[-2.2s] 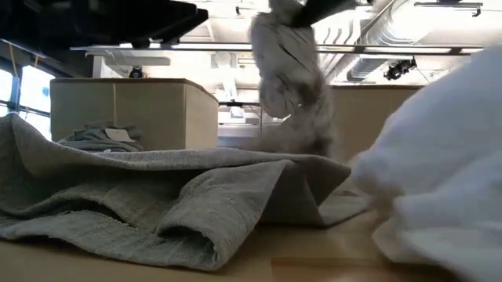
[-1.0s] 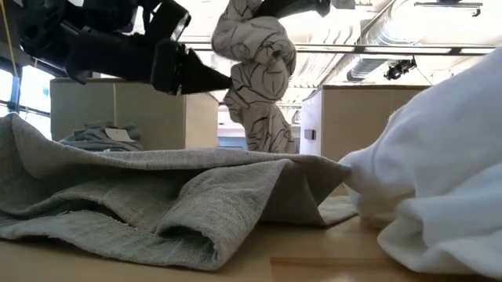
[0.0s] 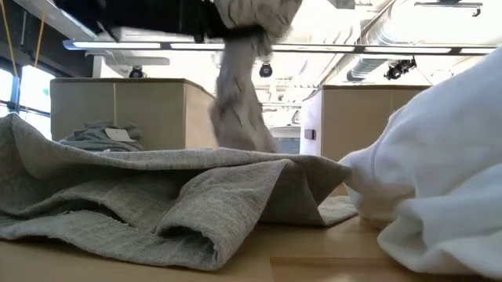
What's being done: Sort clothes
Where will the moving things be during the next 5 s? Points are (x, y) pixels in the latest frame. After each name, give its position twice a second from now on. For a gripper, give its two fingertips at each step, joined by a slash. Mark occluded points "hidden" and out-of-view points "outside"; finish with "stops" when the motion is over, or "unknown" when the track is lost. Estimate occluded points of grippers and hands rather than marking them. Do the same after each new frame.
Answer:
gray linen napkin: (163, 196) (163, 196) (163, 196) (163, 196) (163, 196) (160, 194) (165, 187) (196, 146) (217, 85) (211, 57) (205, 29)
robot's left gripper: (259, 23)/(260, 23) outside (170, 99)/(172, 100) (152, 102)/(163, 102) (171, 52)/(177, 43) (183, 39)/(174, 32) (177, 43)/(166, 44) (198, 59)/(181, 60) (237, 55)/(228, 45) (249, 42)/(248, 41) (203, 3)/(203, 3)
robot's right gripper: outside (314, 5)/(324, 12) (310, 19)/(320, 25) (308, 24)/(319, 29) (310, 36)/(317, 43) (248, 149)/(244, 156) (253, 201)/(253, 201) (245, 98)/(245, 98) (220, 17)/(220, 17) (223, 7)/(225, 14) (263, 9)/(271, 15)

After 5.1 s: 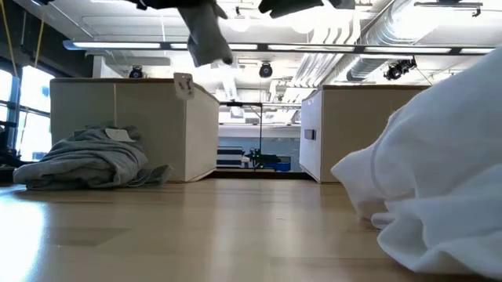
gray linen napkin: (204, 23) (191, 39) (176, 75) hidden hidden hidden hidden hidden (163, 60) hidden hidden
robot's left gripper: outside (186, 23)/(186, 23) (172, 82)/(172, 82) (167, 146)/(167, 146) (166, 135)/(171, 136) (170, 110)/(176, 111) (175, 158)/(178, 158) (172, 123)/(173, 123) (172, 51)/(172, 50) (158, 78)/(161, 78) (158, 100)/(165, 100)
robot's right gripper: (262, 11)/(271, 16) (263, 11)/(271, 16) (262, 11)/(271, 17) (262, 13)/(271, 19) (263, 15)/(271, 20) (259, 33)/(268, 37) (259, 33)/(267, 37) (258, 32)/(266, 36) (264, 20)/(269, 27) (280, 16)/(282, 27) (279, 18)/(281, 30)

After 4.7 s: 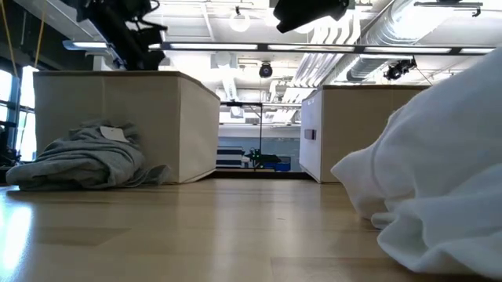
plain white cloth: (441, 171) (441, 171) (441, 171) (441, 171) (445, 180) (393, 116) (297, 74) (219, 77) (232, 67) (255, 83) (252, 84)
robot's left gripper: (154, 88)/(162, 89) (154, 124)/(160, 125) (162, 112)/(166, 113) (182, 58)/(184, 56) (203, 18)/(203, 15) (204, 14)/(203, 11) (218, 7)/(216, 5) (199, 6)/(192, 5) (227, 13)/(226, 8) (241, 62)/(242, 59) (266, 46)/(267, 41)
robot's right gripper: (278, 19)/(281, 30) (279, 18)/(281, 30) (303, 16)/(302, 32) outside/(406, 36) outside/(494, 215) (473, 94)/(472, 95) outside (247, 44)/(247, 44) (241, 37)/(241, 37) (240, 34)/(240, 34) (239, 33)/(239, 33)

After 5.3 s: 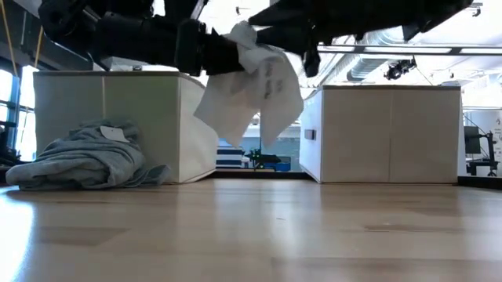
plain white cloth: (250, 85) (198, 46) (136, 50) hidden hidden hidden hidden hidden hidden hidden hidden
gray shirt with tag: (87, 160) (87, 160) (87, 160) (87, 160) (85, 160) (85, 160) (85, 160) (85, 160) (90, 159) (101, 156) (137, 154)
robot's left gripper: (260, 61)/(260, 61) (205, 17)/(205, 18) (152, 50)/(152, 51) (155, 137)/(157, 138) (151, 116)/(160, 120) (148, 63)/(157, 61) (164, 19)/(161, 9) (132, 27)/(115, 17) (111, 9)/outside (111, 16)/(94, 6) (111, 23)/(99, 17)
robot's right gripper: (248, 26)/(249, 37) (279, 1)/(281, 21) (277, 14)/(281, 33) (277, 14)/(281, 33) (277, 15)/(281, 34) (277, 17)/(282, 36) outside/(248, 4) (146, 46)/(158, 56) (91, 125)/(122, 127) (109, 168)/(122, 166) (181, 183)/(182, 182)

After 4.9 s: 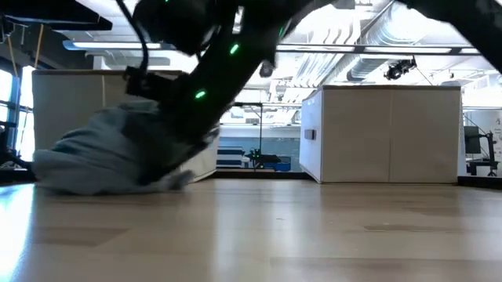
gray shirt with tag: (111, 154) (223, 148) (243, 114) (201, 110) (217, 114) (216, 103) (159, 54) (140, 35) (152, 57) hidden hidden
robot's left gripper: (112, 22)/(99, 16) (111, 23)/(97, 16) (150, 18)/(141, 18) (209, 21)/(200, 14) (223, 39)/(214, 32) outside outside outside (171, 44)/(171, 44) (153, 111)/(153, 111) (160, 157)/(160, 158)
robot's right gripper: (150, 189)/(150, 189) (293, 131)/(293, 131) (241, 25)/(241, 25) (211, 3)/(211, 4) outside outside outside outside outside outside outside

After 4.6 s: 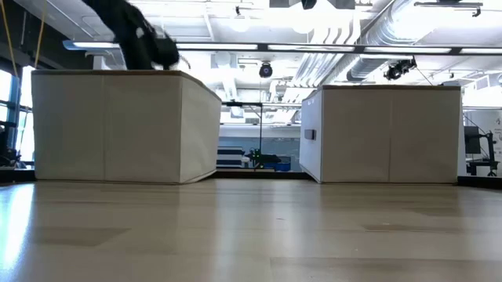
beige fabric bin: (125, 127) (125, 127) (125, 127) (125, 127) (125, 127) (125, 127) (120, 124) (109, 117) (135, 124) (141, 124) (142, 124)
robot's left gripper: (153, 129)/(153, 129) (161, 151)/(163, 151) (167, 83)/(171, 82) (154, 52)/(145, 50) (143, 97)/(135, 96) (149, 55)/(146, 54) (142, 93)/(130, 91) (137, 71)/(137, 71) (178, 100)/(178, 100) (183, 103)/(178, 103) (174, 63)/(165, 61)
robot's right gripper: outside outside outside outside outside outside outside outside outside (317, 31)/(319, 39) (343, 89)/(343, 89)

